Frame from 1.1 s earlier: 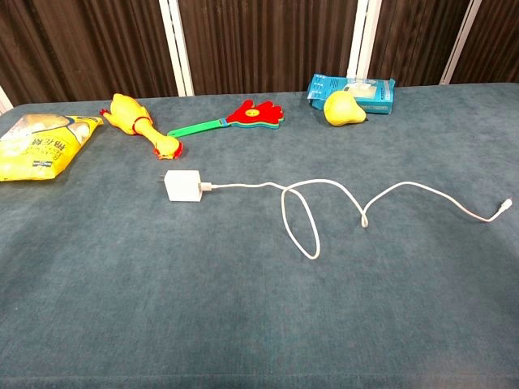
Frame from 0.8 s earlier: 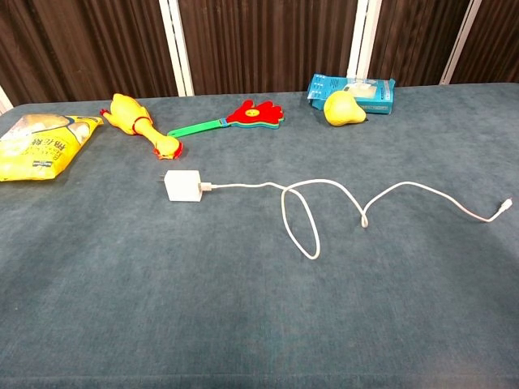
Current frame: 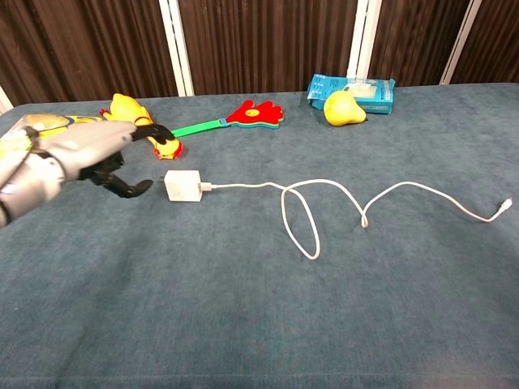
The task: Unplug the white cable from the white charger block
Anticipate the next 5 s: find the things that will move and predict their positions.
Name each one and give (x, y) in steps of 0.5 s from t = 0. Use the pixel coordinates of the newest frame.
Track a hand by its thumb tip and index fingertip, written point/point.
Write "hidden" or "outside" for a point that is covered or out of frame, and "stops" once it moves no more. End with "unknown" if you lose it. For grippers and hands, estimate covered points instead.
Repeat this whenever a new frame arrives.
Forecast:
white charger block: (182, 186) (183, 186) (182, 189) (186, 180) (167, 185) (121, 169) (124, 159) (131, 159) (139, 158) (139, 155) (137, 149)
white USB cable: (347, 207) (347, 207) (347, 209) (348, 206) (345, 214) (328, 212) (325, 209) (328, 210) stops
left robot hand: (151, 182)/(174, 139) (177, 196)/(184, 172) (183, 194)/(184, 176) (189, 185)/(187, 166) (168, 192)/(169, 167) (121, 176)/(122, 150) (125, 164)/(124, 139) (132, 163)/(132, 138) (141, 162)/(142, 137) (143, 159)/(143, 135) (142, 153)/(142, 130)
right robot hand: outside outside outside outside (492, 164)/(465, 86) (348, 151)/(337, 100) (213, 161)/(217, 129) (181, 153)/(190, 129) (165, 158)/(175, 141) (163, 158)/(170, 146) (161, 158)/(169, 147)

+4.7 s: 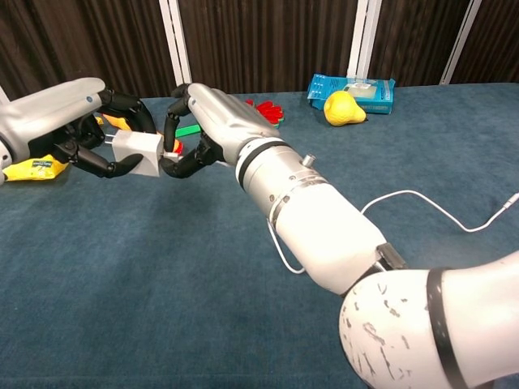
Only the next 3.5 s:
white charger block: (138, 152) (137, 147) (143, 146) (138, 159) (140, 190) (149, 209) stops
white USB cable: (331, 212) (331, 212) (335, 212) (351, 218) (365, 224) stops
left robot hand: (142, 156)/(142, 133) (142, 151)/(142, 128) (146, 148)/(146, 126) (142, 162)/(142, 141) (144, 194)/(145, 174) (128, 184)/(140, 147) outside outside
right robot hand: (161, 161)/(169, 150) (161, 156)/(169, 144) (178, 150)/(188, 141) (242, 160)/(250, 152) (314, 178)/(317, 170) (348, 186)/(333, 140) outside outside

